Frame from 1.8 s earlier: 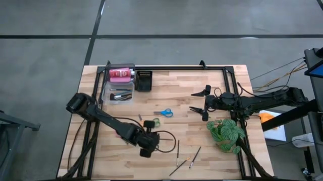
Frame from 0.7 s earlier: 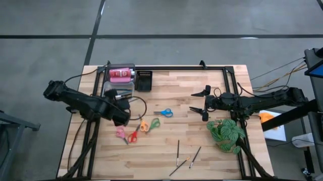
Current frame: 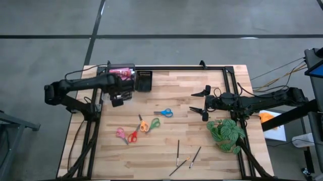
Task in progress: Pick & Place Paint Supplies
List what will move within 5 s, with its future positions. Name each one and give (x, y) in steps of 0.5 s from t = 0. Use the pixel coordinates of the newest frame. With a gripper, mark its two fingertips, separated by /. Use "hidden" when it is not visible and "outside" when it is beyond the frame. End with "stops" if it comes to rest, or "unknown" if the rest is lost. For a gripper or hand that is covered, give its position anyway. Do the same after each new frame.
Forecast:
robot's left gripper: (115, 90)/(115, 90) (118, 91)/(118, 91) (117, 93)/(117, 93) (118, 92)/(118, 95) (123, 90)/(123, 93) (145, 90)/(145, 93) (150, 102)/(149, 106) (136, 103)/(136, 107) (136, 106)/(136, 110) stops

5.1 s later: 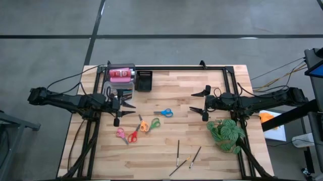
robot's right gripper: (189, 107)/(191, 96) (189, 107)/(191, 96) (189, 107)/(191, 96) (196, 107)/(200, 98) (195, 114)/(198, 105) (200, 114)/(203, 105) (202, 115)/(206, 107) (201, 116)/(204, 107) (201, 116)/(203, 111) (201, 114)/(201, 114) (201, 114)/(201, 114)

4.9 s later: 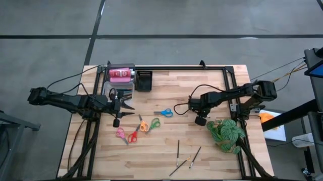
black paintbrush with silver ferrule: (200, 113) (190, 111) (180, 109) (170, 108) (154, 107) (148, 106) stops
robot's right gripper: (201, 114)/(201, 114) (198, 112)/(198, 112) (186, 111)/(186, 110) (171, 109)/(171, 109) (156, 107)/(155, 107) (150, 106)/(150, 106) (150, 107)/(150, 107) (150, 110)/(150, 107) (147, 107)/(147, 105) (150, 102)/(151, 99) (174, 102)/(174, 99)

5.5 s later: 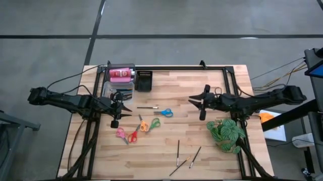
robot's left gripper: (132, 112)/(132, 115) (132, 112)/(132, 115) (132, 112)/(132, 116) (132, 111)/(132, 115) (138, 108)/(138, 112) (149, 108)/(149, 112) (149, 104)/(150, 111) (147, 103)/(148, 110) (147, 104)/(148, 111) (147, 107)/(148, 110) (148, 108)/(148, 109)

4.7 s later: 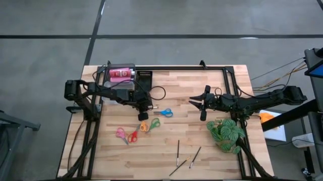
black paintbrush with silver ferrule: (148, 108) (148, 107) (142, 103) (133, 97) (124, 93) (123, 94) (123, 93) hidden hidden hidden hidden
robot's left gripper: (148, 108)/(148, 109) (148, 108)/(148, 109) (146, 105)/(146, 105) (132, 96)/(132, 96) (118, 96)/(118, 96) (118, 97)/(118, 98) (120, 96)/(120, 97) (122, 94)/(122, 94) (121, 96)/(121, 97) (121, 95)/(121, 98) (123, 92)/(123, 95)

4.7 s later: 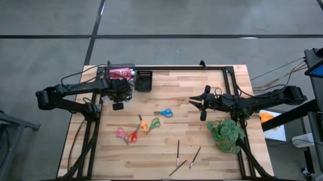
robot's left gripper: (121, 95)/(121, 98) (127, 91)/(127, 94) (146, 102)/(146, 106) (156, 125)/(154, 128) (170, 139)/(167, 141) (175, 145)/(171, 147) (177, 147)/(174, 149) (186, 142)/(183, 145) (186, 145)/(183, 148) (183, 146)/(181, 149) (182, 145)/(179, 148)

